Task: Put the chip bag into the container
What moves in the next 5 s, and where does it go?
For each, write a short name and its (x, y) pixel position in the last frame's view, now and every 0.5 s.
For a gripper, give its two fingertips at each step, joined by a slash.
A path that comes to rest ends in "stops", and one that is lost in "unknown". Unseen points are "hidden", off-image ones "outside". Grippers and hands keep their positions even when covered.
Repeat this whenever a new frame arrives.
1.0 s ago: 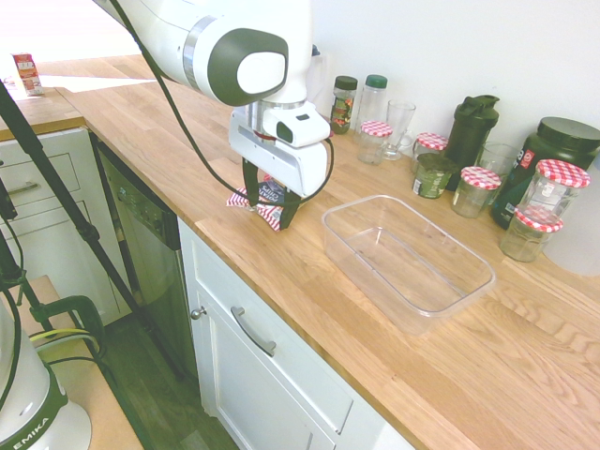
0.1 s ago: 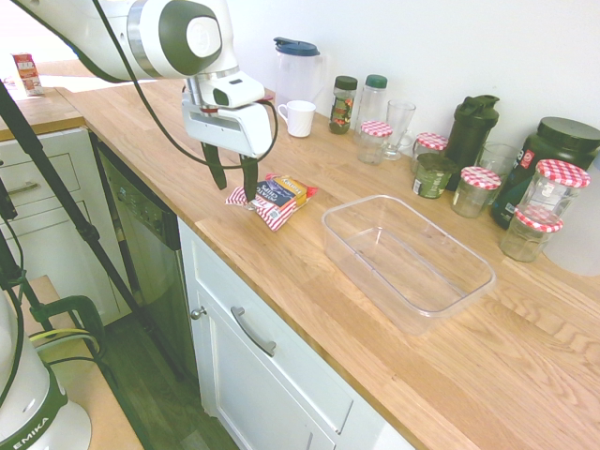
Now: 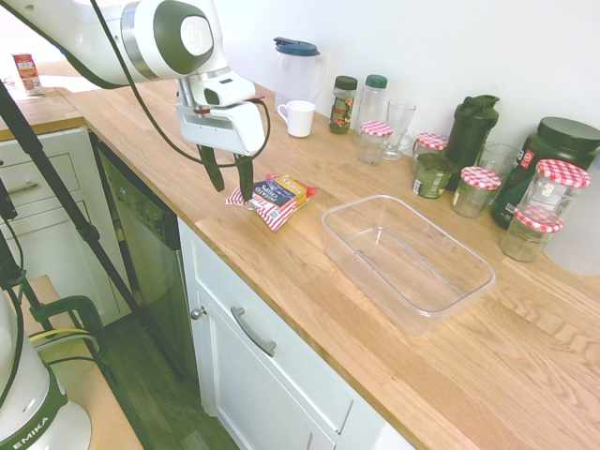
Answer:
red-and-white striped chip bag: (273, 200) (273, 199) (278, 197) (278, 194) (280, 190) (301, 174) (321, 157) (350, 160) (369, 196) (380, 229) (385, 242)
gripper: (249, 196)/(223, 187) (252, 201)/(229, 196) (259, 199)/(238, 197) (261, 200)/(250, 199) (260, 201)/(256, 201) (265, 184)/(265, 184) (298, 141)/(298, 141) (349, 173)/(349, 173) (366, 206)/(366, 206) (376, 240)/(376, 240) (383, 254)/(383, 254)

